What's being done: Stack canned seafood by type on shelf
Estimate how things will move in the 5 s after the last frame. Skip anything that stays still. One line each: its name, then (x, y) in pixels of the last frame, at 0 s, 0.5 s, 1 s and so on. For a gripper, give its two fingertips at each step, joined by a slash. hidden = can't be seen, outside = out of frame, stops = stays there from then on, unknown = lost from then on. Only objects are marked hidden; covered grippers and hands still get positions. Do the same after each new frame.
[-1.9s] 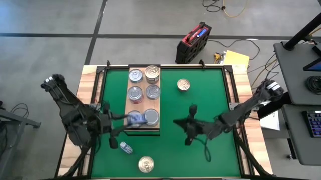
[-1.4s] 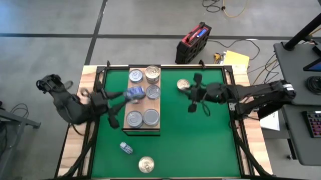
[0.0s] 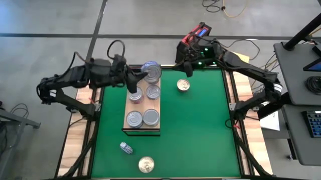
blue-labeled silver can: (151, 71) (149, 67) (156, 69) (158, 68) (159, 68) (160, 69) (165, 73) (169, 77) (170, 85) (171, 94) (171, 101)
robot's left gripper: (144, 71)/(147, 73) (143, 65)/(145, 68) (151, 68)/(152, 68) (152, 69)/(153, 69) (153, 69)/(154, 68) (153, 68)/(154, 68) (153, 66)/(153, 66) (147, 62)/(147, 63) (148, 67)/(149, 69) (145, 66)/(149, 70) (143, 68)/(147, 76)
robot's right gripper: (172, 69)/(172, 69) (167, 64)/(167, 63) (170, 66)/(170, 65) (168, 68)/(168, 66) (163, 68)/(164, 67) (163, 68)/(164, 67) (164, 69)/(164, 68) (174, 75)/(174, 75) (181, 84)/(181, 84) (180, 94)/(180, 95) (175, 98)/(175, 99)

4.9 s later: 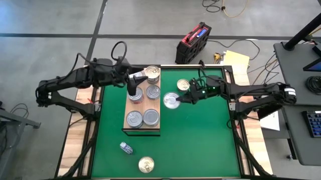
blue-labeled silver can: (172, 100) (168, 102) (171, 102) (170, 100) (166, 101) (163, 104) (162, 105) (161, 105) stops
robot's left gripper: (144, 69)/(148, 76) (142, 67)/(145, 75) (141, 66)/(145, 73) stops
robot's right gripper: (176, 99)/(177, 100) (172, 100)/(173, 101) (175, 102)/(175, 103) (174, 99)/(174, 100) (171, 101)/(170, 102) (167, 102)/(167, 104) (167, 104)/(167, 105) (165, 104)/(166, 105) stops

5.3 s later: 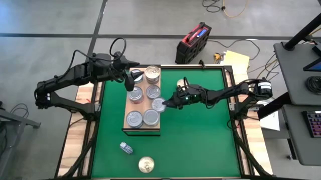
robot's right gripper: (162, 103)/(164, 105) (161, 105)/(163, 106) (161, 107)/(164, 107) (161, 107)/(164, 107) (160, 107)/(164, 107) (160, 106)/(164, 106) (160, 106)/(164, 106) (160, 107)/(164, 108) (161, 107)/(165, 108) (161, 108)/(165, 109) (166, 108)/(171, 108)

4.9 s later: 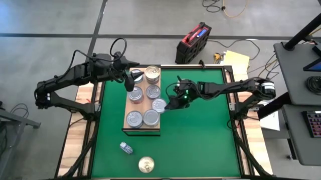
blue-labeled silver can: (159, 105) (159, 105) (159, 105) (159, 105) (158, 105) (156, 105) (155, 105) (151, 105) stops
robot's left gripper: (140, 64)/(143, 72) (140, 64)/(144, 72) (140, 64)/(144, 72) (140, 64)/(144, 72) (140, 64)/(144, 72) (140, 64)/(144, 71) (140, 64)/(143, 71) (140, 64)/(144, 71) (140, 64)/(144, 71) (142, 78)/(145, 85) (142, 90)/(145, 94)
robot's right gripper: (165, 108)/(169, 108) (167, 104)/(171, 103) (173, 103)/(174, 103) (169, 105)/(169, 105) (166, 105)/(166, 105) (164, 105)/(164, 105) (163, 104)/(163, 104) (160, 104)/(160, 104) (165, 100)/(165, 100) (176, 100)/(176, 100) (180, 98)/(180, 98)

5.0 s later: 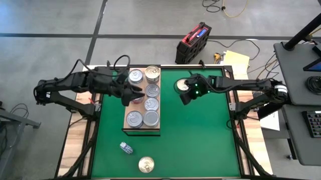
small red can with gold lid: (183, 85) (183, 85) (183, 86) (184, 89) (187, 99) (187, 100) stops
robot's left gripper: (142, 90)/(145, 94) (142, 87)/(146, 91) (142, 77)/(146, 83) (141, 72)/(146, 79) (140, 65)/(144, 73) (149, 69)/(151, 77) (153, 66)/(154, 74) (152, 63)/(154, 71) stops
robot's right gripper: (180, 98)/(180, 98) (185, 88)/(185, 88) (183, 86)/(183, 86) (185, 89)/(186, 89) (187, 102)/(188, 102) (187, 97)/(187, 97) (193, 101)/(193, 101) (194, 101)/(195, 101) (196, 104)/(196, 104) (198, 104)/(198, 104) (189, 101)/(189, 101)

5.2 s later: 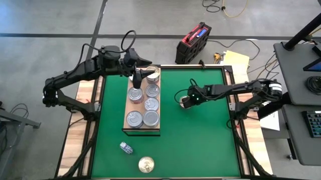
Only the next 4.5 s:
small red can with gold lid: (186, 102) (187, 102) (189, 102) (191, 102) (193, 103) (192, 104) (191, 104) (190, 105) (188, 106) (184, 100)
robot's right gripper: (189, 102)/(189, 102) (192, 103)/(192, 103) (196, 108)/(196, 108) (195, 111)/(196, 110) (195, 103)/(195, 103) (195, 104)/(191, 99) (195, 104)/(189, 98) (192, 106)/(189, 101) (190, 106)/(187, 101) (186, 104)/(186, 99)

